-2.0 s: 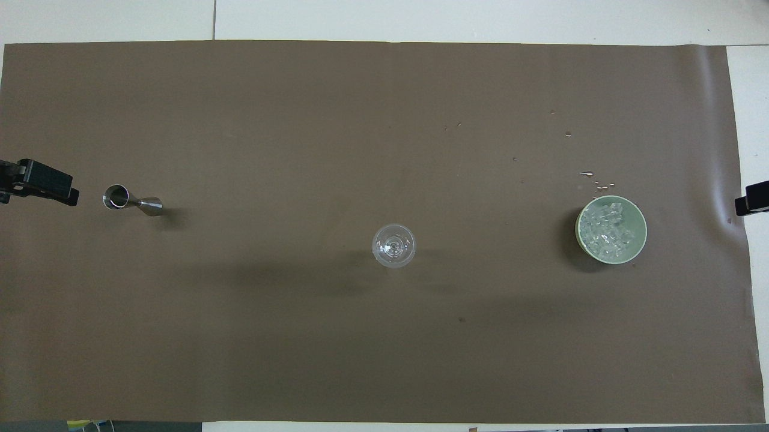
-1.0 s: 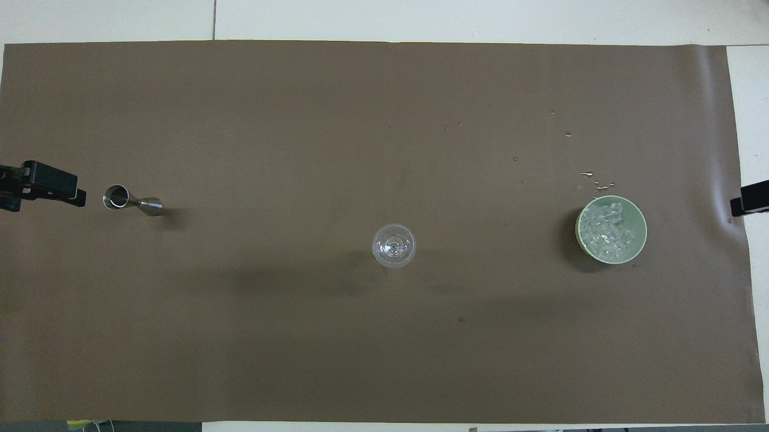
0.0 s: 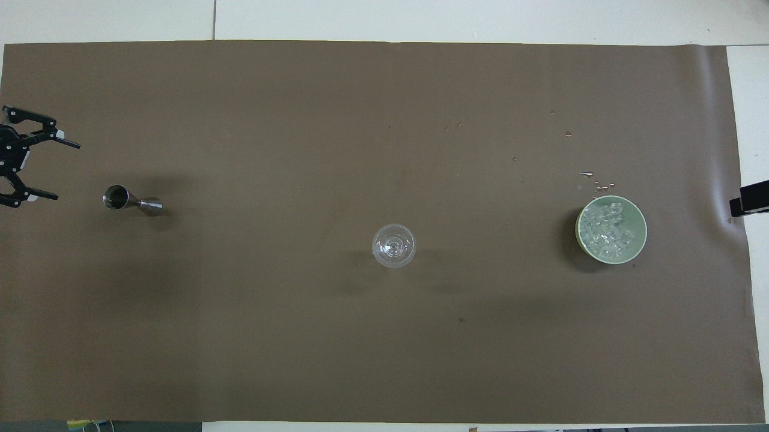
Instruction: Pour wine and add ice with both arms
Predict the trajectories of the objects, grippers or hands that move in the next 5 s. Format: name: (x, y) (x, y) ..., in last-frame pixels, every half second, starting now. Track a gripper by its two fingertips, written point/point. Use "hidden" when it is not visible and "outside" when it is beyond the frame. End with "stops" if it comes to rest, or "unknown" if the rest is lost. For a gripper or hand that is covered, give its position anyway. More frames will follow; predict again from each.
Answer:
steel jigger: (131, 200) (131, 200) (131, 200) (131, 200) (131, 200) (131, 200) (131, 200) (130, 195) (132, 197) (194, 200) (296, 209)
robot's left gripper: (74, 147)/(54, 194) (91, 166)/(84, 210) (99, 184)/(98, 224) (121, 181)/(125, 221) (124, 179)/(132, 220) (127, 175)/(137, 215) (136, 181)/(143, 207) (140, 188)/(143, 198) (144, 191)/(145, 201) (201, 195)/(201, 207) (307, 205)/(306, 218)

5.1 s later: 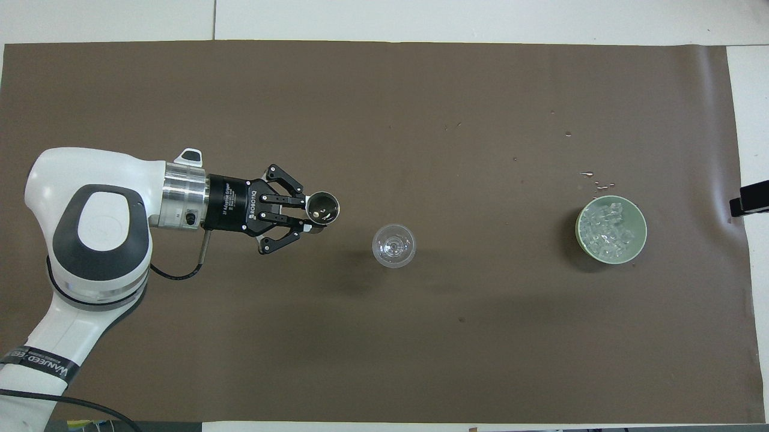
steel jigger: (321, 211) (347, 225) (363, 234) (365, 238) (365, 241) (368, 240) (371, 239) hidden (361, 221) (297, 186) (214, 173)
robot's left gripper: (323, 208)/(322, 220) (349, 223)/(347, 235) (349, 226)/(347, 238) (348, 228)/(345, 240) (347, 228)/(344, 240) (349, 218)/(346, 230) (351, 217)/(346, 228) (352, 220)/(347, 231) (349, 216)/(346, 229) (288, 179)/(288, 192) (205, 171)/(206, 184)
robot's right gripper: outside/(737, 209) outside/(737, 209) outside/(737, 209) outside/(737, 209) outside/(737, 209) outside/(737, 210) (760, 206)/(697, 206) (700, 216)/(648, 220) (661, 216)/(616, 222) (634, 219)/(596, 226) (627, 225)/(598, 232)

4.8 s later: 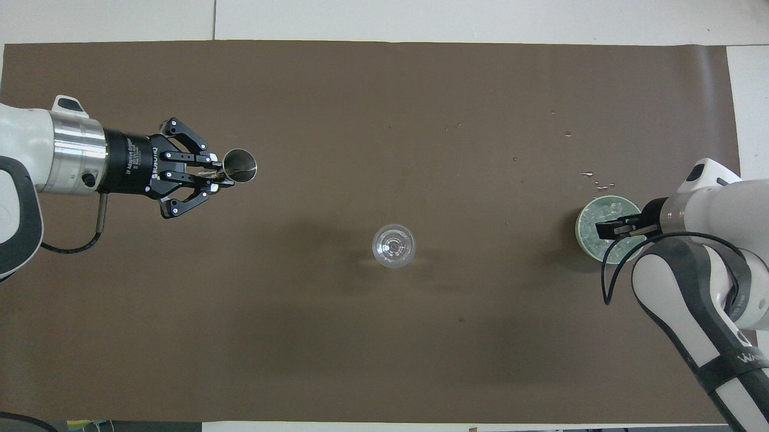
steel jigger: (234, 168) (171, 185) (144, 178) (131, 181) (134, 187) (131, 196) stops
robot's left gripper: (227, 167)/(228, 180) (174, 181)/(176, 192) (154, 174)/(155, 184) (141, 178)/(143, 187) (144, 182)/(146, 192) (142, 191)/(144, 200) (119, 188)/(124, 227) (69, 174)/(65, 220) (64, 162)/(40, 201) (89, 150)/(43, 173) (98, 151)/(42, 161)
robot's right gripper: (630, 220)/(598, 228) (625, 228)/(602, 235) (626, 228)/(603, 235) (622, 231)/(600, 239) (621, 232)/(600, 238) (616, 231)/(596, 238) (615, 231)/(596, 238) (612, 232)/(599, 237) (612, 233)/(600, 236) (612, 232)/(600, 236) (617, 221)/(605, 225)

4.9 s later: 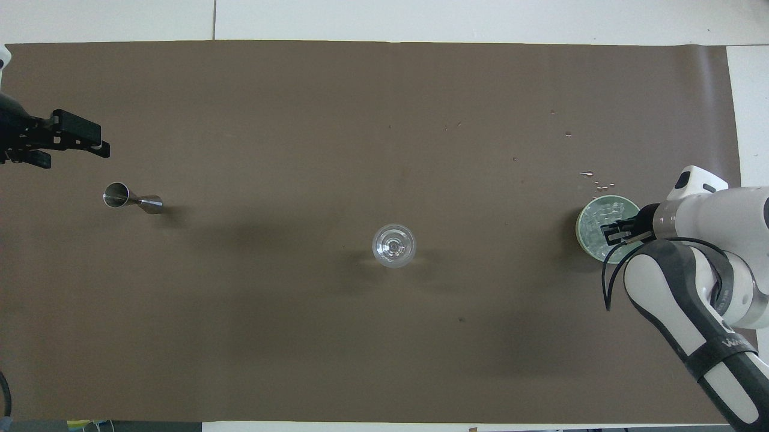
robot's left gripper: (103, 150)/(48, 161) (83, 161)/(24, 167) (98, 179)/(38, 181) (96, 188)/(34, 189) (91, 190)/(29, 189) (87, 194)/(23, 192) stops
robot's right gripper: (615, 225)/(603, 229) (609, 204)/(596, 207) (519, 190)/(504, 191) (413, 226)/(396, 225) (401, 236)/(385, 235) (399, 246)/(384, 246) (408, 246)/(377, 245) (462, 226)/(410, 223) (607, 202)/(547, 196) (736, 212)/(672, 204) outside/(721, 209)

